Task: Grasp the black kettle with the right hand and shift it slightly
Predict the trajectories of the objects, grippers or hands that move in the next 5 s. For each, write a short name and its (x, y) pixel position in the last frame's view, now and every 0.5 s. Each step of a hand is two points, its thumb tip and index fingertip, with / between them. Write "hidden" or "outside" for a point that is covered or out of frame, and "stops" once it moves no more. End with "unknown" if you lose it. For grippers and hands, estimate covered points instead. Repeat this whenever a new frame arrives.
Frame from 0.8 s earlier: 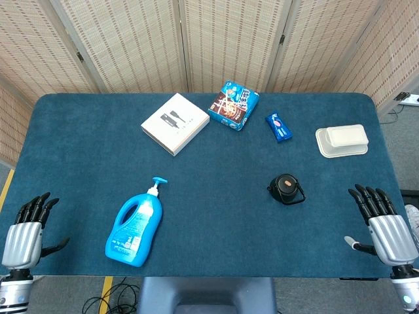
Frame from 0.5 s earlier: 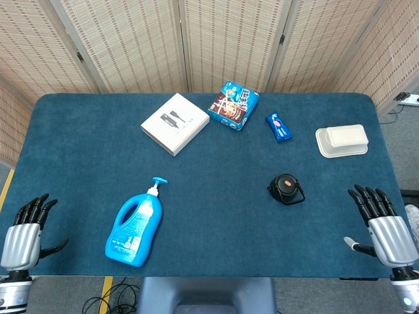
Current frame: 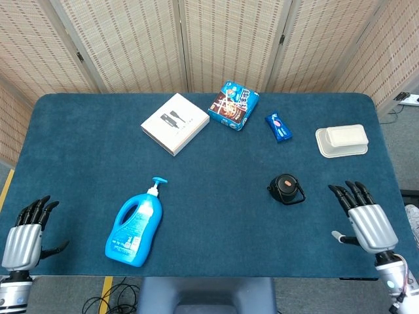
black kettle: (285, 189) (285, 189) (285, 189) (285, 189) (285, 189) (285, 189) (285, 191) (281, 194) (284, 207) (285, 209) (291, 215)
right hand: (333, 233)/(329, 186) (306, 220)/(297, 186) (296, 219)/(288, 188) (295, 221)/(288, 191) (294, 222)/(288, 194) (295, 225)/(288, 199) (295, 228)/(289, 205) (288, 227)/(285, 205) (286, 221)/(286, 205) (289, 221)/(290, 205) (293, 225)/(295, 209)

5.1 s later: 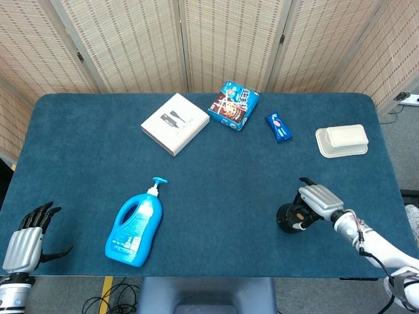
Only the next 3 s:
black kettle: (293, 217) (296, 219) (297, 220) (298, 218) (296, 211) (293, 202) (291, 198)
left hand: (72, 247)/(61, 208) (72, 238)/(63, 208) (72, 234)/(65, 209) stops
right hand: (294, 226)/(296, 209) (292, 225)/(297, 210) (291, 222)/(298, 210) (290, 216)/(297, 209) (287, 209)/(293, 204) (282, 205)/(286, 199) (280, 201)/(284, 196)

